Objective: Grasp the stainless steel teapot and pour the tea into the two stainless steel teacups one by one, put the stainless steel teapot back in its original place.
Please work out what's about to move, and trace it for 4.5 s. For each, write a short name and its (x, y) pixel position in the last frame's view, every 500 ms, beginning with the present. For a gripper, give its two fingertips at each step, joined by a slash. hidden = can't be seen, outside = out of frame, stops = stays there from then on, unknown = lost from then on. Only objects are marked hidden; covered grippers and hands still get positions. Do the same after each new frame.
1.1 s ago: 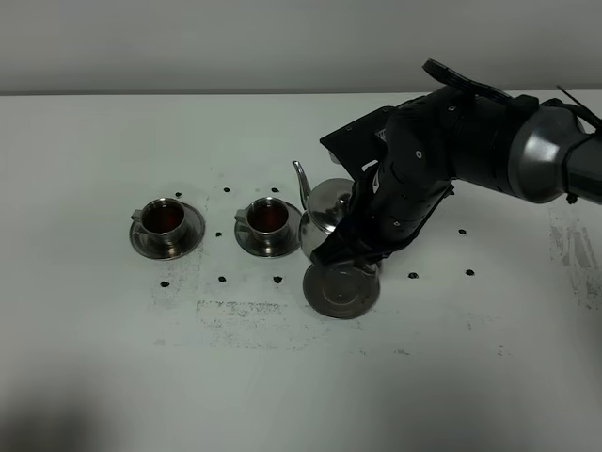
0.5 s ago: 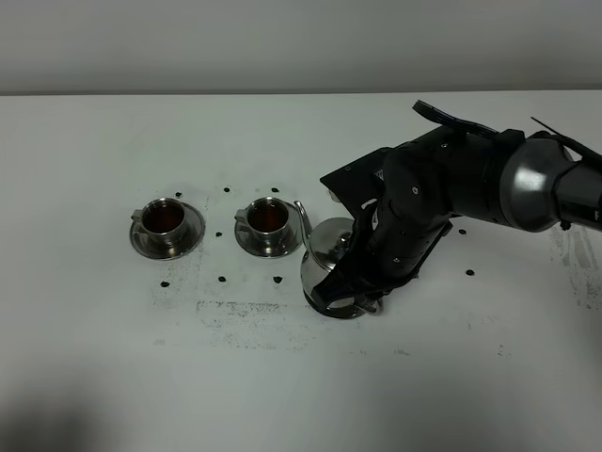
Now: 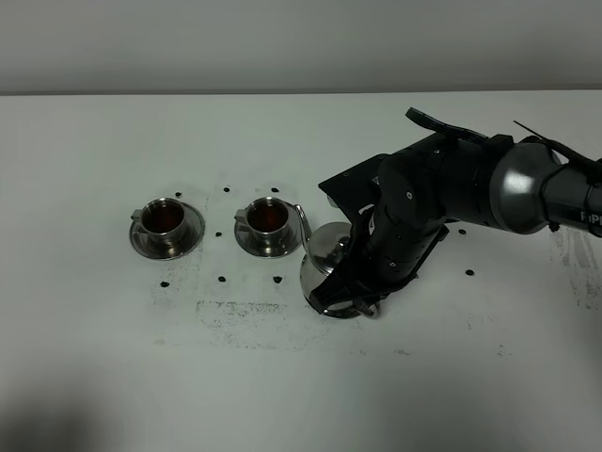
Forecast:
black robot gripper: (360, 303)/(372, 299) (359, 304)/(374, 298) (359, 303)/(393, 293) (423, 269)/(470, 261) outside outside outside outside outside outside

